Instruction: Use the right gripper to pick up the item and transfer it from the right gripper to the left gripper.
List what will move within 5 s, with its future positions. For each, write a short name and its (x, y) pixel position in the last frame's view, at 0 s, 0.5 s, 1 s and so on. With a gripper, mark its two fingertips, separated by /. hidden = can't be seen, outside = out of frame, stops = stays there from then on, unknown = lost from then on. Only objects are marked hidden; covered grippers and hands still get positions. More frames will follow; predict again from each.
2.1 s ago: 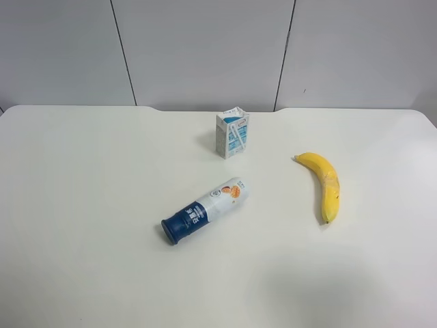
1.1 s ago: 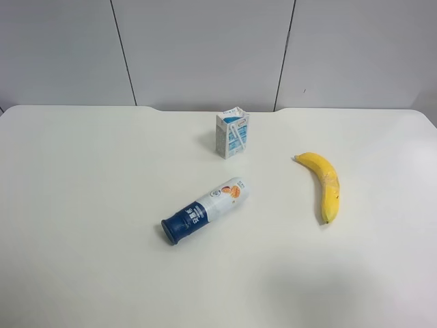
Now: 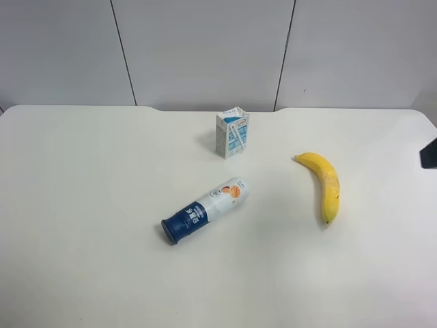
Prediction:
yellow banana: (326, 182) (326, 182) (326, 182) (326, 182) (326, 182) (326, 182) (325, 181) (318, 179) (318, 168) (312, 141) (271, 144)
right gripper: (424, 167)/(436, 164) (360, 182)/(403, 177) (323, 196)/(378, 191) (315, 206)/(367, 201) (311, 207)/(361, 201) (310, 206)/(360, 201) (313, 216)/(359, 211) (325, 217)/(346, 215) (328, 208)/(347, 206) (329, 187)/(348, 181) (298, 195)/(316, 183)

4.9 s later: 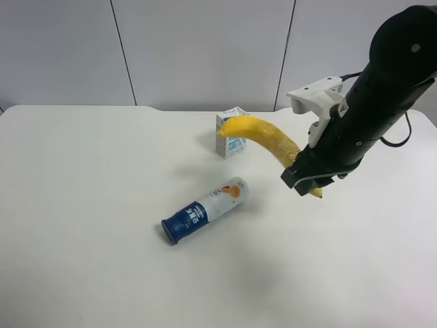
yellow banana: (276, 145) (244, 141) (211, 138) (203, 139) (200, 142) (194, 152) (191, 149) (192, 151) (195, 154) (197, 155) (200, 157)
left gripper: outside outside outside outside (100, 192)/(68, 125) (138, 187)/(113, 117) (160, 184)/(137, 121) (158, 182)/(157, 145) (151, 183)/(163, 159) stops
right gripper: (301, 195)/(320, 183) (280, 193)/(299, 181) (258, 192)/(277, 178) (254, 194)/(273, 180) (252, 197)/(271, 182) (242, 206)/(262, 191) (236, 206)/(256, 191) (236, 207)/(256, 193) (256, 215)/(298, 206) (286, 227)/(360, 226) (314, 238)/(418, 245)

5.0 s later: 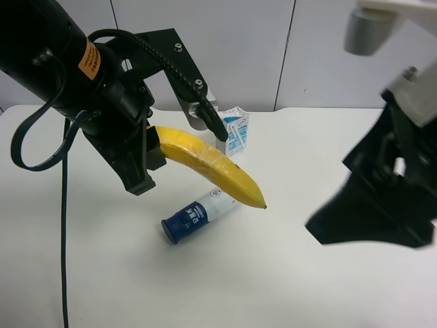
yellow banana: (199, 157) (201, 159) (201, 159) (203, 159) (208, 163) (201, 144) (132, 114) (97, 147) (96, 172) (93, 180) (91, 184)
left gripper: (151, 186)/(163, 161) (153, 188)/(165, 164) (153, 188)/(165, 164) (154, 187)/(167, 163) (159, 191)/(171, 168) (162, 165)/(156, 141) (106, 132)/(100, 115) (75, 167)/(76, 151) (81, 188)/(83, 171) (88, 186)/(84, 165) (92, 180)/(87, 156)

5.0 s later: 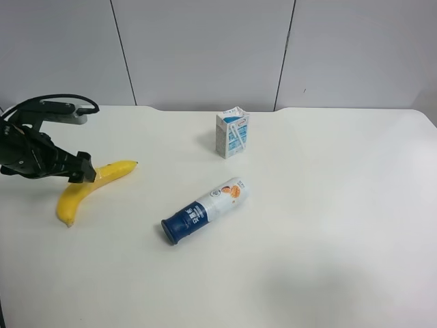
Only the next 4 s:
left gripper: (92, 180)/(87, 156) (67, 167)/(54, 136) (0, 160)/(0, 130) outside outside outside outside outside outside

